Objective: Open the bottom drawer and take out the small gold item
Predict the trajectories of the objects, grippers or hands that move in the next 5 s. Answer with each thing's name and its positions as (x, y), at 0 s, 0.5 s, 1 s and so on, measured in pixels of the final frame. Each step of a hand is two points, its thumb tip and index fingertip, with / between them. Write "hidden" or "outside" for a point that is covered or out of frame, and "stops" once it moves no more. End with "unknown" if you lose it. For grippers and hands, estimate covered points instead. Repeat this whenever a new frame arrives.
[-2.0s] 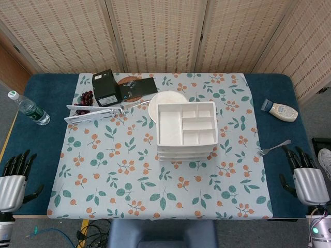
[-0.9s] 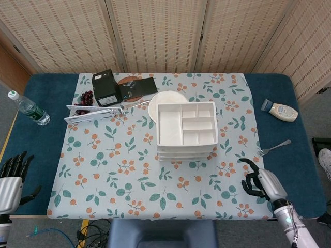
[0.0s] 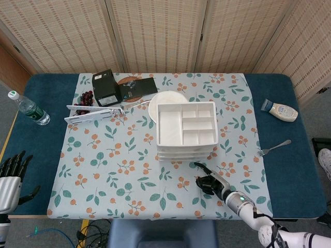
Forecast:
clear plastic drawer: (183, 150) (183, 150) (183, 150) (183, 150) (181, 150) (181, 152) (180, 157) stops
right robot hand: (197, 179)/(194, 163) (185, 175)/(183, 161) (180, 174)/(177, 160) (177, 173)/(175, 160) (176, 172)/(174, 159) (176, 174)/(172, 162) (175, 180)/(171, 167) (177, 184)/(171, 171) (182, 187)/(177, 172) (194, 187)/(187, 167) (199, 181)/(192, 163)

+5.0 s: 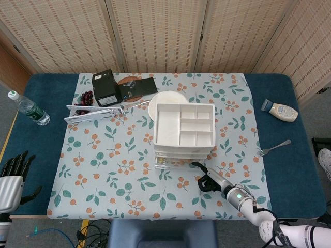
clear plastic drawer: (180, 158) (179, 162) (177, 172) (176, 177) stops
small gold clip: (161, 160) (160, 162) (158, 173) (157, 179) stops
fluffy tan keychain: (185, 157) (184, 161) (182, 170) (181, 175) (181, 175) (181, 175) (181, 174) (182, 173) (187, 173) (190, 173) (190, 173)
left robot hand: (41, 187)/(35, 156) (41, 187)/(35, 156) (41, 188)/(35, 157) (40, 188)/(34, 157) (39, 188)/(32, 157) (37, 189)/(30, 158) (37, 189)/(30, 158) (37, 189)/(29, 159) (38, 189)/(30, 158) (37, 190)/(29, 159) (34, 190)/(26, 159)
right robot hand: (199, 181)/(192, 163) (198, 185)/(188, 172) (196, 197)/(185, 184) (196, 201)/(184, 189) (193, 192)/(180, 180) (185, 182)/(169, 174) (183, 183)/(171, 175) (187, 185)/(177, 177) (194, 186)/(186, 178) (185, 186)/(175, 178) (172, 187)/(160, 177)

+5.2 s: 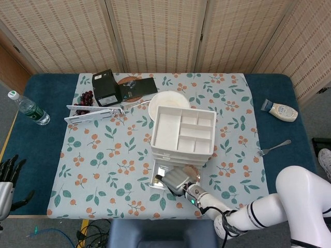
small gold clip: (157, 179) (158, 180) (165, 179) (165, 178) (165, 178) (165, 178) (165, 178) (165, 178) (165, 178) hidden hidden
right robot hand: (169, 187)/(156, 177) (168, 187)/(157, 179) (176, 187)/(164, 177) (172, 180)/(159, 167) (174, 190)/(156, 169) (175, 191)/(157, 169) (172, 184)/(160, 171) (168, 181)/(160, 172) (166, 180)/(159, 172) stops

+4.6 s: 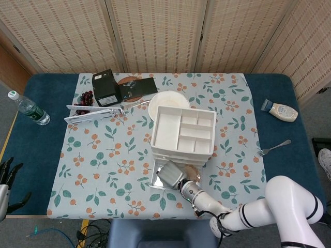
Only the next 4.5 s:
left robot hand: (30, 193)/(22, 164) (30, 193)/(22, 164) (30, 193)/(22, 164) (31, 193)/(23, 164) (32, 191)/(24, 163) (34, 190)/(27, 162) (35, 191)/(28, 163) (38, 190)/(31, 161) (39, 190)/(33, 161) (40, 189)/(34, 160)
right robot hand: (164, 181)/(158, 174) (164, 181)/(158, 174) (164, 181)/(159, 175) (165, 180)/(159, 175) (165, 180)/(159, 174) (170, 179)/(163, 173) (189, 180)/(183, 173) (210, 179)/(203, 168) (217, 178)/(208, 165) (224, 175)/(216, 163)

